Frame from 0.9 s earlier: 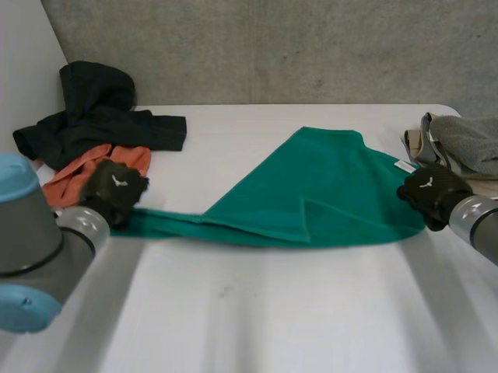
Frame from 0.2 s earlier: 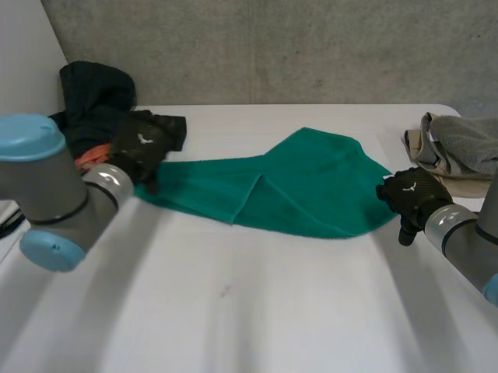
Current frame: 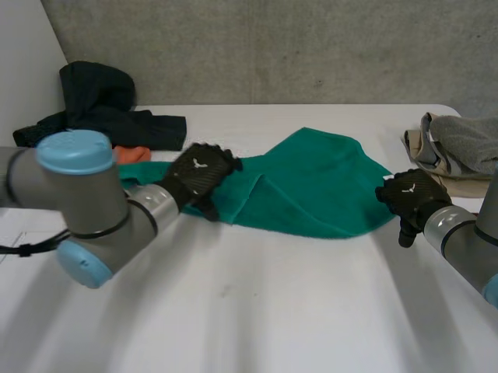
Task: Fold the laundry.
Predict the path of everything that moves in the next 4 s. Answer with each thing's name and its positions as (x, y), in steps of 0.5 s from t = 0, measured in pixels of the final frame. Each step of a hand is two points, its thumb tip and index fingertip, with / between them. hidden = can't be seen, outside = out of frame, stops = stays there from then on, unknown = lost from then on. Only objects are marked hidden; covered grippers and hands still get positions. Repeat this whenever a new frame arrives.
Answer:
green towel: (292, 188) (292, 188) (291, 185) (279, 180) (237, 154) (246, 154) (265, 93) (286, 164) (286, 184)
left gloved robot hand: (213, 218)/(239, 167) (227, 224)/(250, 190) (216, 196)/(231, 171) (191, 161)/(210, 130) (151, 107)/(167, 69) (106, 87)/(113, 56) (87, 12)/(97, 0) (104, 148)/(110, 134) (101, 180)/(107, 164)
right gloved robot hand: (405, 244)/(379, 194) (411, 244)/(386, 194) (410, 246)/(385, 195) (395, 241)/(371, 186) (374, 230)/(354, 180) (410, 145)/(398, 123) (438, 28)/(426, 6) (390, 202)/(366, 175) (422, 226)/(412, 204)

